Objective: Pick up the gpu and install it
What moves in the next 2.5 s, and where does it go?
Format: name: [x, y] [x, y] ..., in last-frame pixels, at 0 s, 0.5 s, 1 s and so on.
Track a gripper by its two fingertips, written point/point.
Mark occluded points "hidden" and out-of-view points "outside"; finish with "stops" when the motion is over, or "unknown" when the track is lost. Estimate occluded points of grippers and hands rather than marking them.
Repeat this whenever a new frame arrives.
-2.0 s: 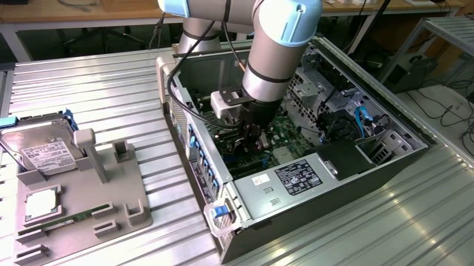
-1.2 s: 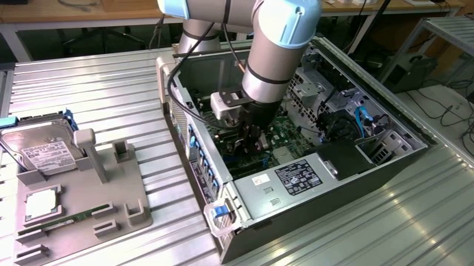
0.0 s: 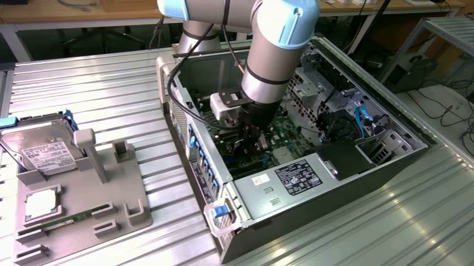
gripper: [240, 149]/[243, 155] [239, 148]/[243, 156] [240, 143]/[245, 152] [242, 137]/[247, 146] [244, 129]/[249, 138] [245, 131]/[248, 137]

